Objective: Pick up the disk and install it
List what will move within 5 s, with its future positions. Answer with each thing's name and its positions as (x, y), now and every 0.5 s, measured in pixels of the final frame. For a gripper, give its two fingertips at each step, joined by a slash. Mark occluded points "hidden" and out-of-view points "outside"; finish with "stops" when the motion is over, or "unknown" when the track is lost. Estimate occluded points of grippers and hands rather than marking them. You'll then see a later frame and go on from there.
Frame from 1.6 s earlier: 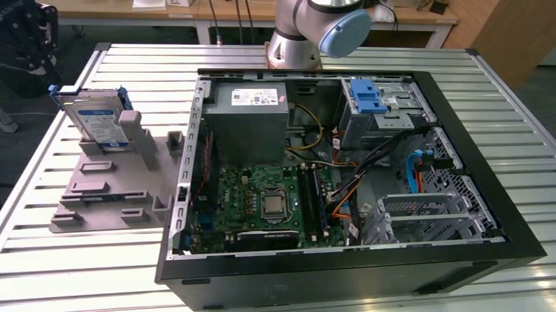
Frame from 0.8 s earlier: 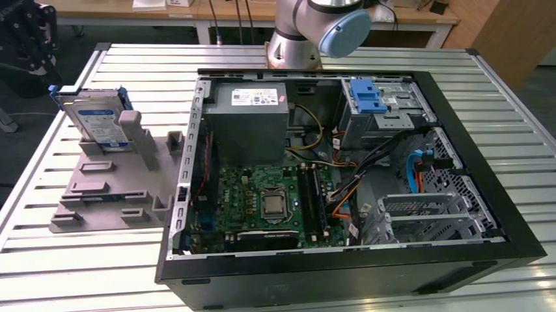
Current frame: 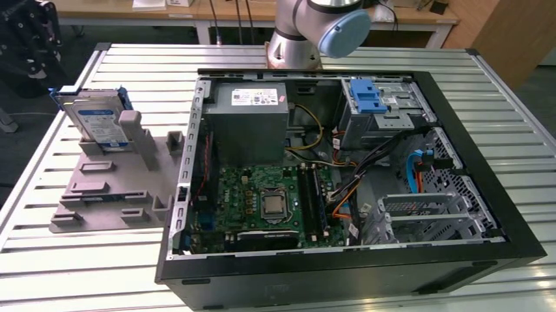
gripper: (62, 81)/(56, 88) (67, 77)/(56, 91) (69, 74)/(55, 97) (73, 76)/(59, 98) (73, 79)/(60, 101) (75, 82)/(62, 104) (75, 83)/(62, 105) (77, 85)/(64, 107) (79, 88)/(66, 110) (80, 92)/(68, 113) (80, 95)/(69, 114)

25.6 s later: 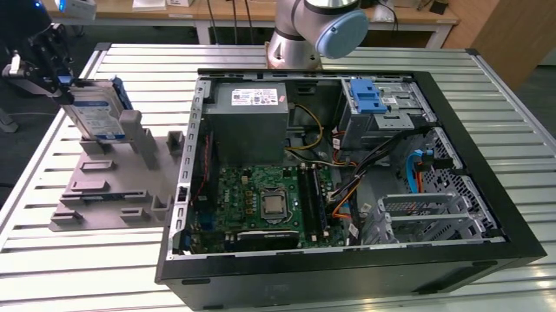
gripper: (74, 94)/(68, 104) (73, 93)/(68, 103) (73, 92)/(67, 103) (73, 92)/(67, 102) (72, 91)/(67, 102) (71, 89)/(65, 100) (70, 88)/(64, 98) stops

